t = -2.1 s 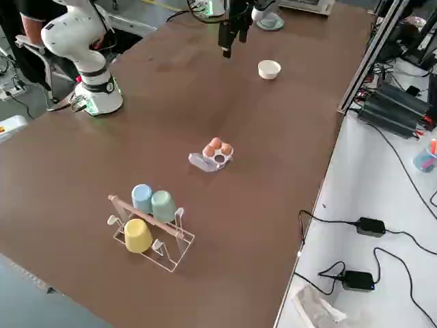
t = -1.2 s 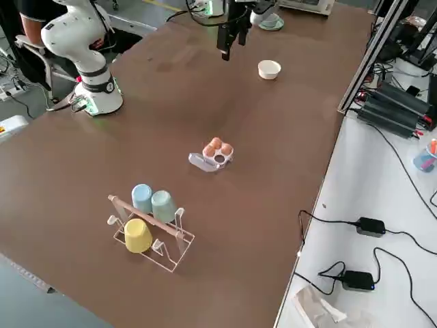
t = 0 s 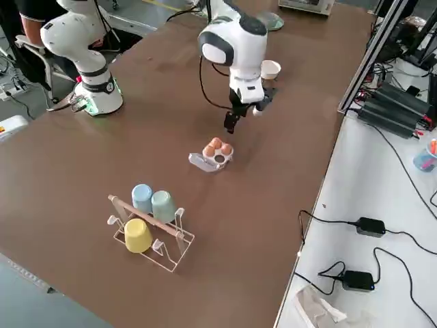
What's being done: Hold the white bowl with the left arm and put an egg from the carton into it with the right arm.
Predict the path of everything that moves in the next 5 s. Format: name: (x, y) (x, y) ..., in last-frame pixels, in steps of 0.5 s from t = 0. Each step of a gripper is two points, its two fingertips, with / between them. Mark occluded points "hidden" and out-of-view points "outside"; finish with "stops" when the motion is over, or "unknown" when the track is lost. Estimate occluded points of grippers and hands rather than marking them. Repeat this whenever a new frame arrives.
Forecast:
robot's left gripper: outside (302, 3)/(315, 13) (289, 24)/(302, 33) (280, 44)/(293, 52) (276, 50)/(289, 57) (271, 56)/(284, 62) (270, 58)/(283, 65) (268, 60)/(282, 66) (269, 62)/(283, 68) stops
robot's right gripper: (231, 131)/(243, 116) (230, 150)/(240, 135) (226, 155)/(236, 139) (225, 154)/(235, 139) (223, 154)/(233, 139) (223, 154)/(233, 139) (222, 156)/(232, 141) (223, 156)/(231, 143) (224, 155)/(231, 145) stops

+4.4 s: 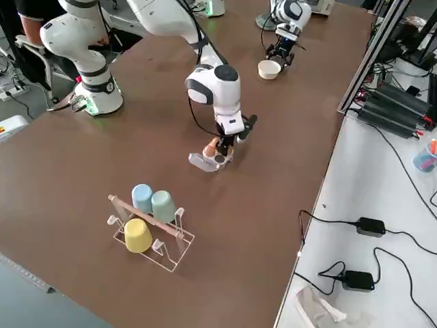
brown egg: (227, 149) (228, 146) (229, 144) (230, 141) hidden hidden hidden hidden (267, 69) hidden hidden
robot's right gripper: (226, 154)/(231, 146) (226, 154)/(231, 146) (227, 153)/(232, 146) (232, 147)/(236, 140) (250, 119)/(256, 112) (263, 87)/(269, 80) (268, 68)/(274, 61) (266, 65)/(272, 58) (264, 66)/(274, 55) (264, 72)/(276, 59) (264, 103)/(269, 86)

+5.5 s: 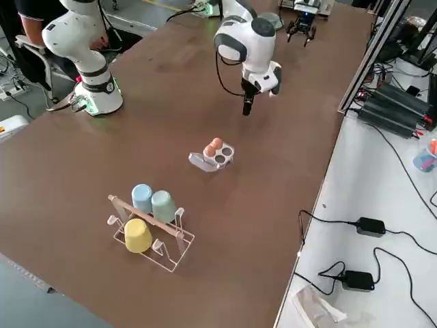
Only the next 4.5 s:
robot's left gripper: (289, 41)/(304, 45) (295, 13)/(310, 19) outside outside outside outside outside outside outside outside
robot's right gripper: (246, 114)/(249, 97) (227, 88)/(237, 73) (210, 78)/(224, 63) (207, 60)/(224, 45) (210, 65)/(226, 50) (210, 62)/(226, 47) stops

